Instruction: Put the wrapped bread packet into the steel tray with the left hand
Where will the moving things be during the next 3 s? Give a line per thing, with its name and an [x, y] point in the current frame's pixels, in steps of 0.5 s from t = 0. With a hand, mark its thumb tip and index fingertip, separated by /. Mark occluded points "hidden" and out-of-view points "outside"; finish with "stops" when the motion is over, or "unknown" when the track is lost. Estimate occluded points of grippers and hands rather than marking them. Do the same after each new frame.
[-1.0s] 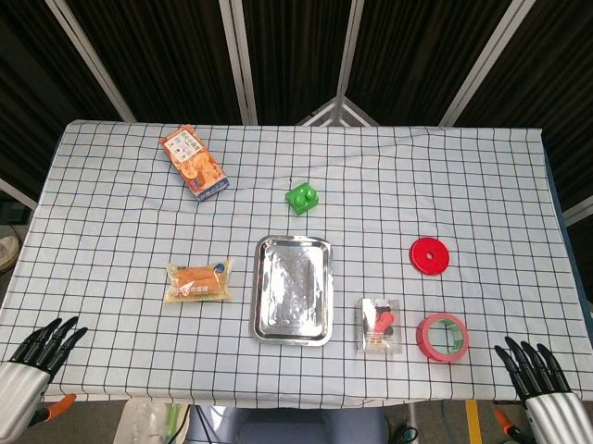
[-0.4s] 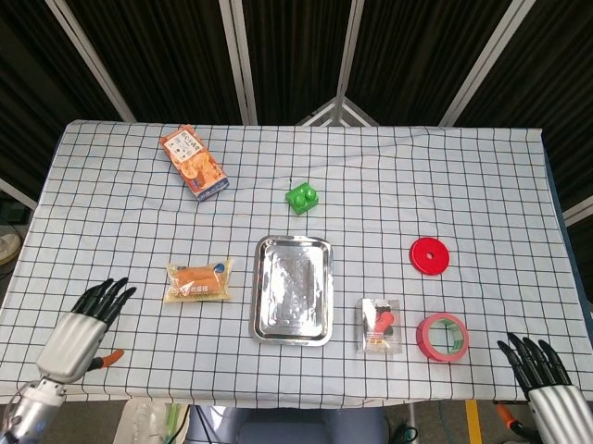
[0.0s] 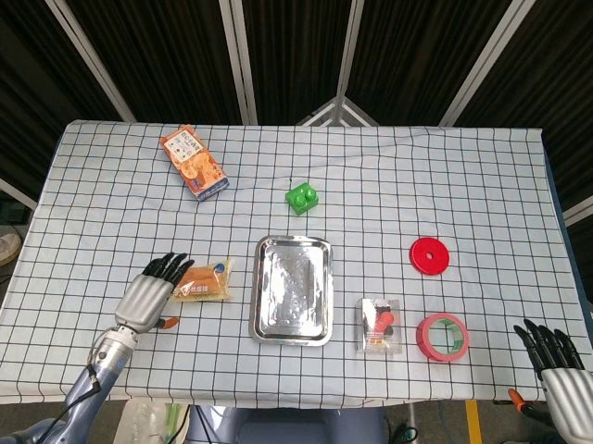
wrapped bread packet: [198, 282] [198, 282] [198, 283] [247, 286] [287, 294] stops
left hand: [178, 320]/[194, 261] [198, 310]/[218, 255] [203, 302]/[215, 269] [250, 303]/[266, 269] [285, 313]/[311, 271] [221, 339]/[247, 283] [135, 364]/[148, 302]
right hand: [511, 389]/[514, 326] [519, 379]/[528, 315] [521, 378]/[531, 315] [529, 375]/[542, 312] [540, 377]/[557, 314] [540, 388]/[560, 324] [542, 397]/[564, 333]

